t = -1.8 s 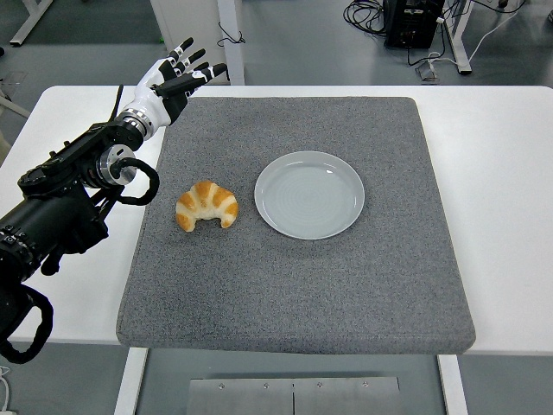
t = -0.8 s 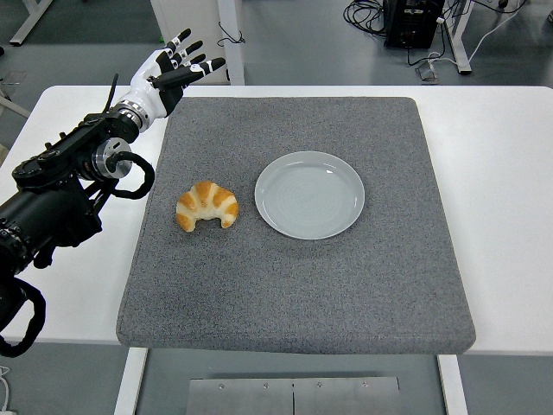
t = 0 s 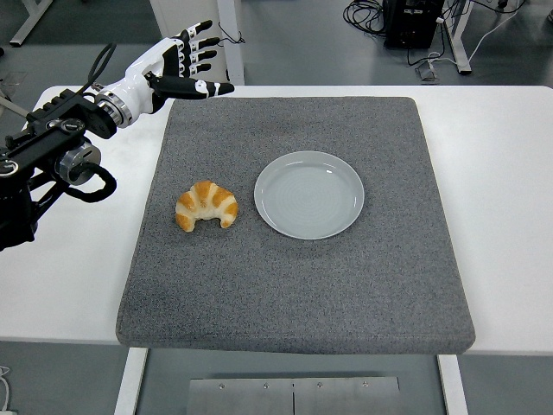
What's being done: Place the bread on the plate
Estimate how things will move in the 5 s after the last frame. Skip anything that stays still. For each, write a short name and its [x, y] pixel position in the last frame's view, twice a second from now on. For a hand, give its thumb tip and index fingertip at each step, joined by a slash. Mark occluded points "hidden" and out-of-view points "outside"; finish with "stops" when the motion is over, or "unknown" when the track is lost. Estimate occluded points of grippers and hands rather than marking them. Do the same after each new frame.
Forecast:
croissant: [206, 205] [206, 205] [206, 205] [206, 205] [206, 205] [206, 205] [206, 202] [200, 161] [194, 110] [203, 71] [255, 62]
white and black robot hand: [232, 88]/[211, 23] [210, 151]/[213, 72] [197, 203]/[223, 124] [205, 227]/[234, 153] [202, 223]/[228, 152] [208, 225]/[232, 154] [207, 221]/[228, 176] [204, 178]/[223, 145] [201, 128]/[220, 93] [210, 91]/[230, 53] [260, 83]/[285, 44]

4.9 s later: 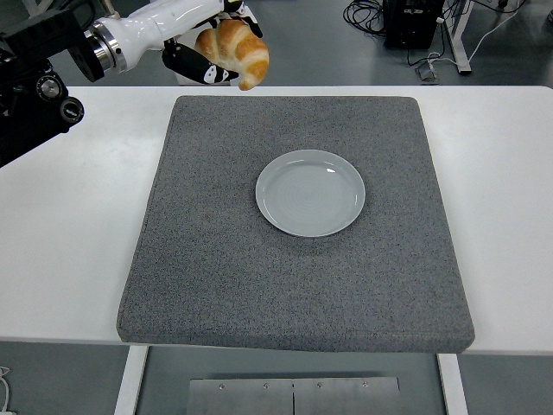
croissant: [232, 54] [324, 86] [342, 146] [327, 181] [314, 194] [312, 192] stops
white and black robot hand: [238, 75]/[261, 35] [326, 107]/[354, 70] [340, 162]/[369, 133] [324, 194]/[351, 169] [312, 207]/[336, 182] [311, 205]/[334, 180] [307, 203]/[346, 145] [301, 158]/[344, 87] [307, 90]/[326, 8] [281, 42]/[247, 0] [248, 42]/[210, 0]

